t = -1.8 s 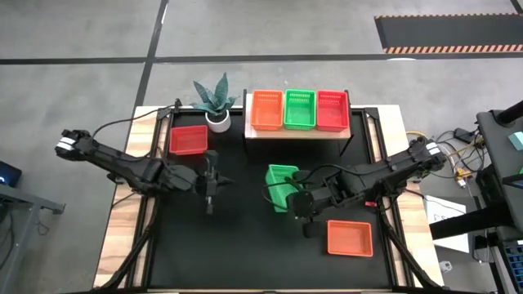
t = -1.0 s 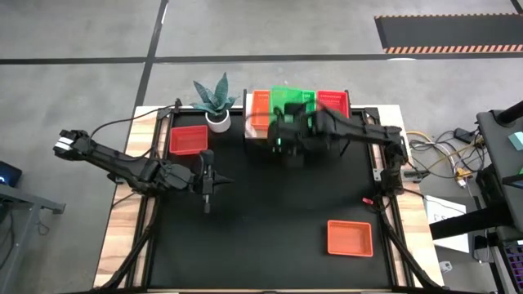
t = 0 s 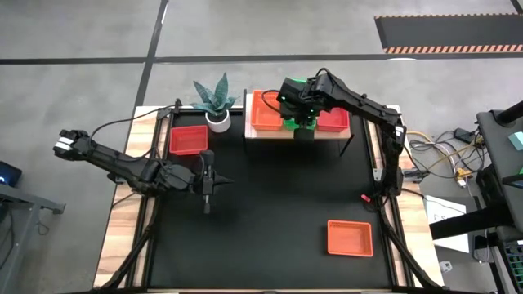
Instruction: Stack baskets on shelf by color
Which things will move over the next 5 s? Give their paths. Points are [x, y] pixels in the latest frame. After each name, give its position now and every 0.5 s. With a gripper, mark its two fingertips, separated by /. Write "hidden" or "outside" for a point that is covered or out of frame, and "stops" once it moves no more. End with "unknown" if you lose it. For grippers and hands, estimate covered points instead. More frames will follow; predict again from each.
left gripper: [235, 180]/[235, 181] [234, 180]/[234, 181] [234, 180]/[234, 181] [234, 180]/[234, 181] [234, 180]/[234, 181] [234, 180]/[234, 181] [234, 181]/[234, 181] [234, 181]/[234, 182] [234, 181]/[234, 182] [232, 178]/[232, 179] [224, 163]/[224, 165]
right gripper: [309, 107]/[311, 107] [309, 109]/[311, 109] [308, 110]/[312, 110] [307, 112]/[315, 112] [307, 114]/[315, 115] [308, 117]/[316, 118] [309, 120]/[316, 121] [308, 122]/[315, 124] [307, 125]/[315, 127] [308, 156]/[311, 163] [309, 165]/[311, 171]

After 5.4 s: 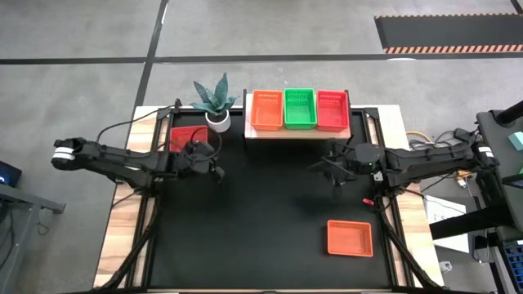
red plastic basket: [189, 140] [189, 140] [189, 140] [189, 140] [188, 139] [188, 137] [196, 143] [217, 165] [229, 172] [240, 178] [247, 182]
left gripper: [209, 150]/[213, 154] [199, 143]/[206, 145] [190, 135]/[199, 136] [186, 127]/[194, 128] [188, 128]/[192, 129] [189, 126]/[190, 127] [194, 136]/[195, 137] [209, 168]/[209, 170] [223, 176]/[223, 182] [237, 185]/[237, 193] [243, 186]/[243, 196]
right gripper: [307, 167]/[309, 170] [311, 166]/[312, 168] [314, 164]/[315, 166] [315, 164]/[316, 166] [315, 164]/[316, 166] [315, 164]/[316, 166] [315, 164]/[316, 166] [314, 166]/[315, 168] [307, 174]/[309, 177] [301, 183]/[302, 186] [286, 186]/[287, 194]

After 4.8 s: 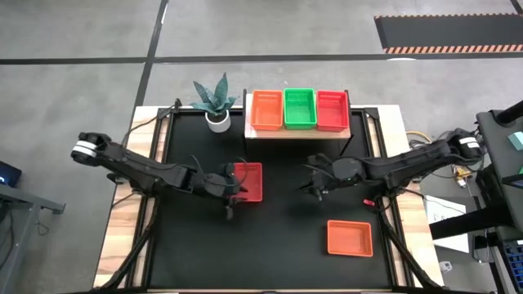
red plastic basket: [247, 182] [247, 182] [247, 182] [247, 182] [247, 182] [246, 184] [252, 180] [266, 167] [293, 138] [323, 112] [332, 106]
left gripper: [245, 189]/[245, 199] [239, 180]/[239, 191] [236, 180]/[235, 191] [235, 180]/[234, 191] [230, 180]/[229, 190] stops
right gripper: [297, 188]/[298, 191] [270, 184]/[271, 198] [254, 187]/[261, 196] [253, 188]/[261, 193] [256, 189]/[261, 190] [256, 190]/[260, 191] [263, 185]/[265, 186] [276, 173]/[278, 174] [304, 145]/[307, 146] [334, 118]/[336, 119] [343, 112]/[345, 113]

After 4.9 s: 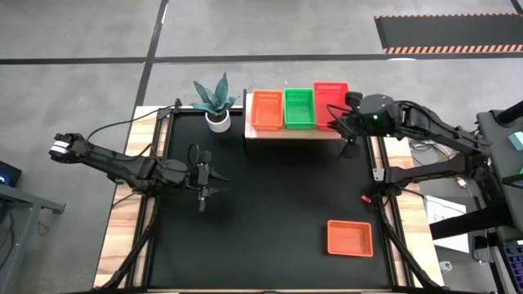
right gripper: [342, 113]/[345, 114] [344, 112]/[346, 113] [344, 112]/[346, 113] [344, 113]/[346, 114] [343, 115]/[347, 116] [338, 114]/[344, 119] [336, 114]/[343, 120] [336, 114]/[344, 120] [336, 114]/[344, 120] [337, 114]/[346, 121] [338, 122]/[346, 129]

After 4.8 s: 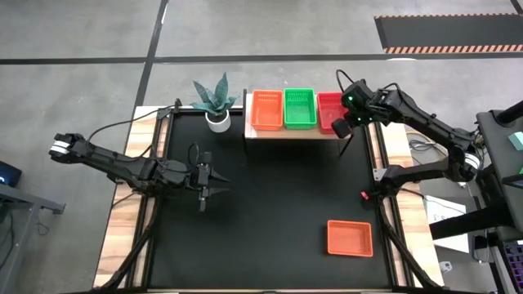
orange plastic basket: [350, 238] [350, 238] [350, 238] [350, 238] [349, 237] [346, 234] [343, 230] [315, 222] [287, 183] [275, 129] [271, 109]
right gripper: [338, 115]/[346, 122] [337, 132]/[345, 139] [336, 166]/[344, 173] [336, 208]/[344, 216] [337, 219]/[343, 227] [338, 219]/[341, 225] [338, 220]/[340, 222] [323, 226]/[325, 228] [298, 189]/[301, 190] [287, 137]/[289, 138] [282, 118]/[284, 119]

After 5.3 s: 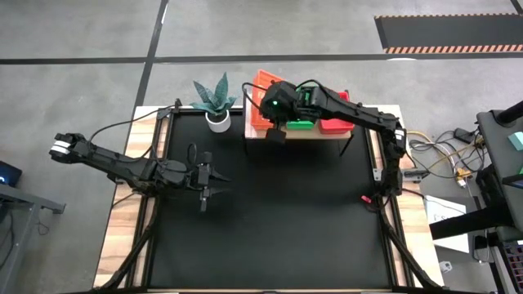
orange plastic basket: [268, 97] [269, 99] [268, 107] stops
left gripper: [231, 180]/[231, 189] [232, 180]/[232, 189] [232, 180]/[232, 189] [231, 181]/[231, 190] [231, 191]/[229, 198] [218, 178]/[218, 180] [212, 174]/[212, 176] [208, 174]/[208, 176] stops
right gripper: [279, 106]/[281, 107] [279, 108]/[282, 109] [277, 111]/[285, 113] [266, 135]/[273, 142] [276, 167]/[280, 173] [307, 156]/[308, 159] [321, 155]/[321, 157] [330, 158]/[330, 160] [338, 162]/[338, 163] stops

